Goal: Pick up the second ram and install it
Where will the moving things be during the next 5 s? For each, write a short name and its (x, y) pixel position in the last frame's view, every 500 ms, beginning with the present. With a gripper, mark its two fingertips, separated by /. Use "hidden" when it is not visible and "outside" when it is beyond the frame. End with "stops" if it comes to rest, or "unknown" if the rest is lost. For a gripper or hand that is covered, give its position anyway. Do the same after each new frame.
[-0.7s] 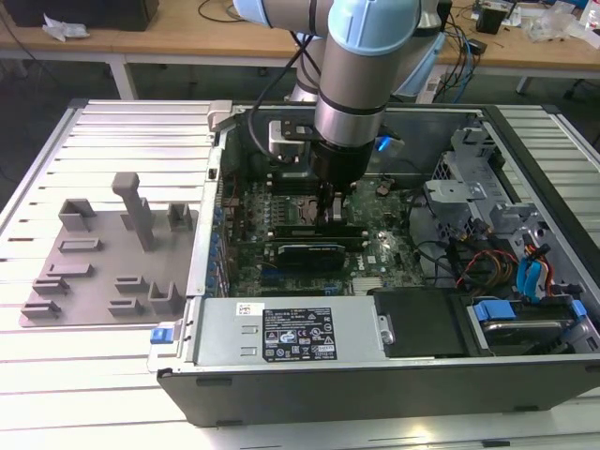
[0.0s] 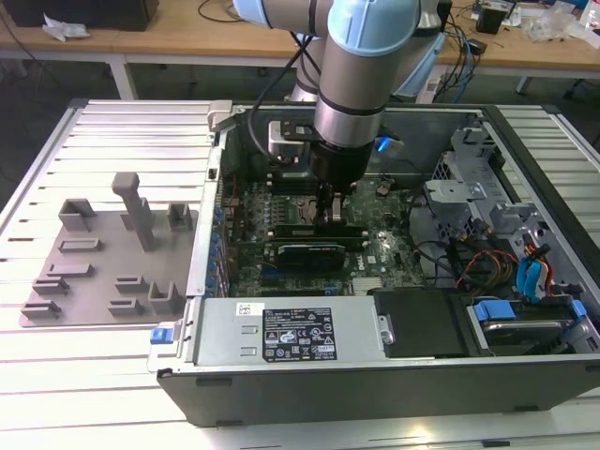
robot gripper: (320, 231)/(320, 225) (321, 225)/(321, 218) (322, 221)/(322, 213) (322, 217)/(322, 210) (329, 219)/(329, 214) (335, 222)/(335, 217) (341, 225)/(341, 221) (346, 227)/(346, 224) (344, 227)/(344, 223) (334, 226)/(334, 222) (313, 225)/(313, 221)

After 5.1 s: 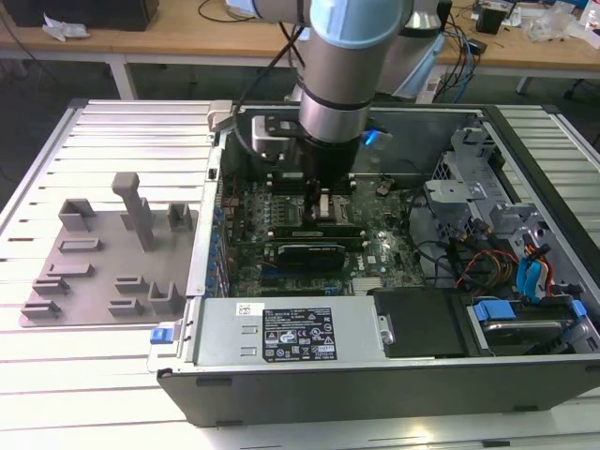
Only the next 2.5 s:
robot gripper: (308, 225)/(308, 221) (299, 226)/(299, 223) (289, 228)/(289, 224) (302, 227)/(302, 223) (313, 222)/(313, 218) (319, 216)/(319, 212)

